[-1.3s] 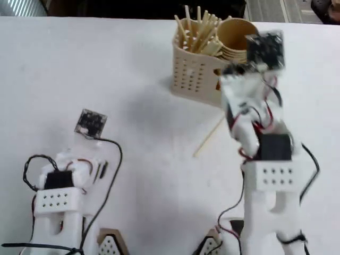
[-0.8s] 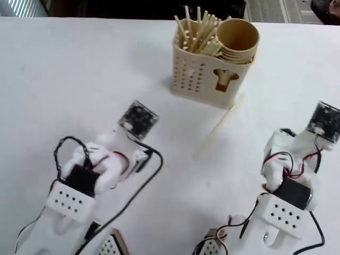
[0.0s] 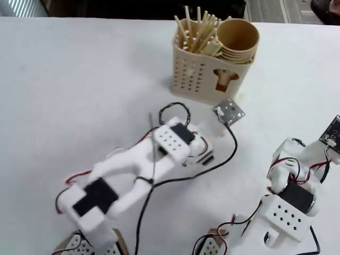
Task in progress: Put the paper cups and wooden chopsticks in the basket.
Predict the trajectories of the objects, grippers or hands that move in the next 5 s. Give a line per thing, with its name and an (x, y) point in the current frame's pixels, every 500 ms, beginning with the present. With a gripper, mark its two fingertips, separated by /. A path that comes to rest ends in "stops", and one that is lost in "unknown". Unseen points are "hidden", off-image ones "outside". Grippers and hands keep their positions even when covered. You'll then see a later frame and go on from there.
wooden chopstick: (219, 125) (219, 125) (220, 135) (210, 146) (201, 151) (201, 151) hidden hidden hidden (207, 35) hidden
left gripper: (188, 140)/(202, 155) (196, 141)/(207, 154) (193, 151)/(197, 155) (177, 160)/(181, 164) (171, 156)/(179, 165) (185, 144)/(198, 159) (198, 142)/(208, 155) (204, 146)/(209, 151) (208, 137)/(211, 141) (194, 82)/(198, 86) (189, 51)/(194, 54)

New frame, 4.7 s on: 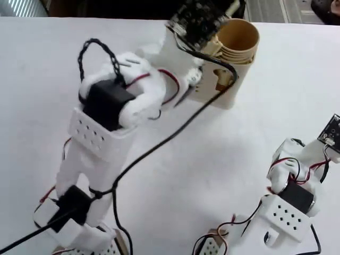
wooden chopstick: (207, 35) hidden hidden hidden (189, 38) stops
left gripper: (187, 56)/(191, 59) (191, 48)/(195, 50) (194, 41)/(198, 43) (185, 38)/(209, 47) (171, 36)/(188, 42) (125, 12)/(134, 14) (67, 62)/(72, 63) (69, 110)/(73, 111) (87, 132)/(99, 135) (105, 141)/(125, 149) (99, 172)/(110, 176)
right gripper: (293, 139)/(298, 141) (293, 139)/(298, 141) (293, 139)/(298, 141) (293, 139)/(298, 141) (292, 138)/(297, 140) (265, 131)/(269, 132) (245, 138)/(250, 139) (230, 153)/(234, 153) (223, 161)/(227, 161) (221, 164)/(225, 164) (221, 164)/(225, 164)

